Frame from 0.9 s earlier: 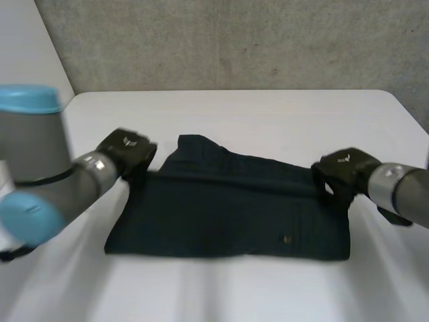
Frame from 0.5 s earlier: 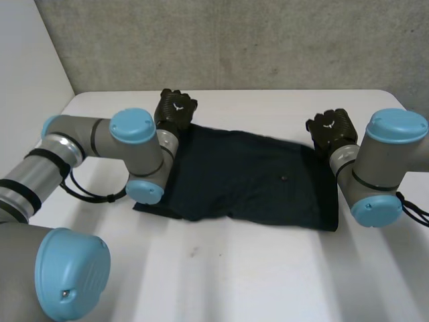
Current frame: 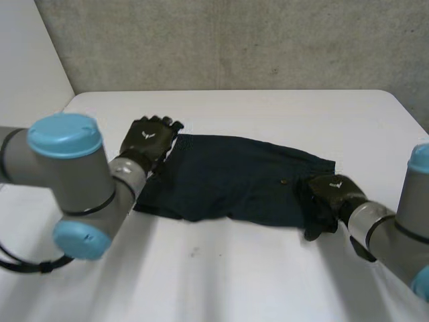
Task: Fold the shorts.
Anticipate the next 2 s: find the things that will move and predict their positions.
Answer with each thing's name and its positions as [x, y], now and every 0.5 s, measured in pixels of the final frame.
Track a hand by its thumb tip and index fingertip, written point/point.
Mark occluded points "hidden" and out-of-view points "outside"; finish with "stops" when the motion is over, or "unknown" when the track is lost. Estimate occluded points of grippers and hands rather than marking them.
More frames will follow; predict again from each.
dark shorts: [239, 180] [276, 190] [250, 195] [234, 199] [233, 200]
left robot hand: [160, 177]/[182, 126] [152, 184]/[166, 123] [164, 161]/[176, 95] [183, 177]/[194, 116] [200, 221]/[210, 173]
right robot hand: [309, 237]/[299, 188] [362, 201]/[350, 187] [287, 186]/[268, 139] [254, 192]/[233, 135] [271, 215]/[253, 170]

